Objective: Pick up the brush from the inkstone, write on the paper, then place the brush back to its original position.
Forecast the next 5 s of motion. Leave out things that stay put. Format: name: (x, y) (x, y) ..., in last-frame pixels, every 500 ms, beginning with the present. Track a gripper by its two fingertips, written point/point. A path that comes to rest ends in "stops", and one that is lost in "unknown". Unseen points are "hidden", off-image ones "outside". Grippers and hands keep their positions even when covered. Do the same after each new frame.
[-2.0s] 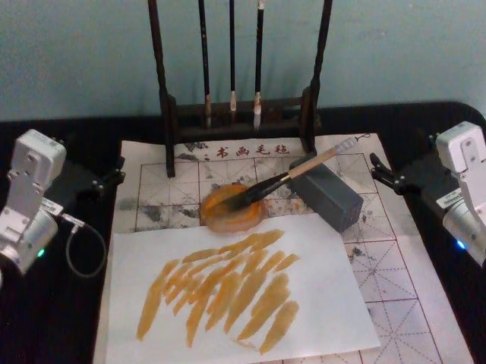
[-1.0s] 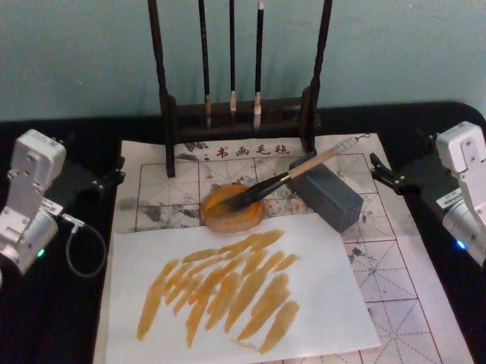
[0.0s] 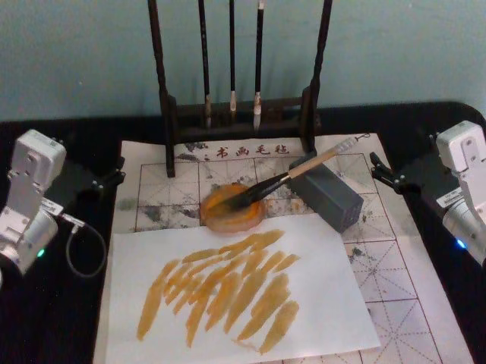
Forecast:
robot's right gripper: (374, 154)/(418, 129) (370, 148)/(415, 128) (359, 147)/(397, 142) (348, 141)/(374, 151) (338, 136)/(357, 153) (326, 134)/(343, 153) (327, 132)/(343, 151) (329, 130)/(344, 150) (329, 130)/(344, 150) (329, 130)/(344, 150) (331, 133)/(341, 147)

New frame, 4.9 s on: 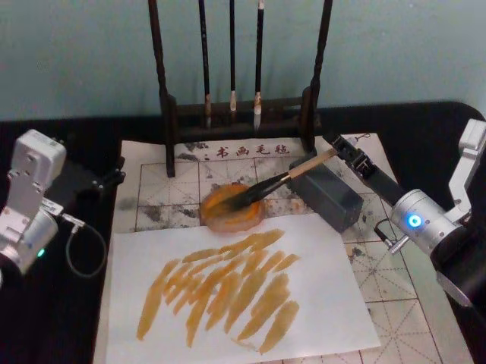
large wooden-handled calligraphy brush: (279, 177) (279, 177) (279, 177) (282, 171) (281, 166) (277, 162) (270, 159) (258, 163) (240, 179) (226, 190) (216, 197)
robot's right gripper: (330, 132)/(342, 148) (335, 138)/(339, 144) (336, 139)/(339, 143) (339, 134)/(342, 139) (342, 125)/(344, 130) (337, 121)/(339, 125) (329, 116)/(331, 120) (314, 113)/(316, 118) (288, 124)/(291, 127) (269, 134)/(273, 135) (254, 137)/(258, 138)

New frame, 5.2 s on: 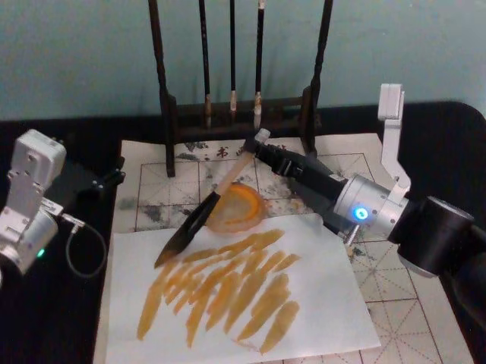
large wooden-handled calligraphy brush: (212, 199) (210, 202) (211, 202) (217, 198) (223, 193) (229, 188) (233, 182) (237, 176) (249, 169) (263, 163) (271, 162)
robot's right gripper: (250, 139)/(254, 139) (246, 145)/(251, 144) (249, 143)/(253, 143) (256, 138)/(260, 138) (261, 135)/(266, 134) (266, 131)/(270, 131) (272, 124)/(276, 125) (278, 119)/(282, 120) (290, 115)/(294, 116) (307, 109)/(312, 110) (316, 111)/(320, 113)

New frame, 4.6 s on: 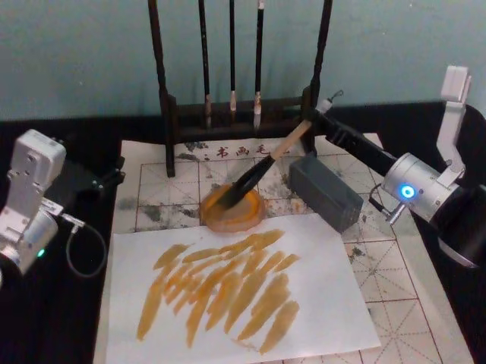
large wooden-handled calligraphy brush: (266, 162) (272, 162) (276, 165) (277, 171) (278, 174) stops
robot's right gripper: (310, 108)/(314, 110) (317, 112)/(321, 114) (323, 118)/(327, 120) (330, 128)/(334, 131) (331, 134)/(335, 137) (332, 138)/(336, 142) (332, 139)/(336, 142) (332, 138)/(336, 142) (326, 135)/(339, 145) (323, 132)/(343, 147) (329, 130)/(349, 145)

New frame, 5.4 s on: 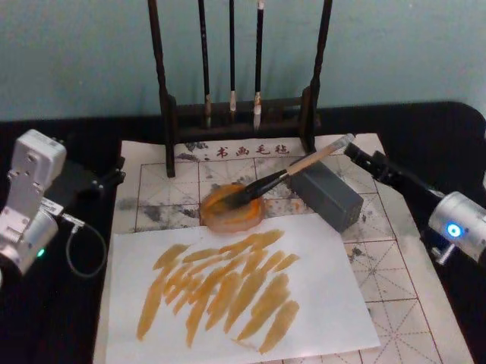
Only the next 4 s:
robot's right gripper: (351, 146)/(377, 153) (356, 164)/(393, 157) stops

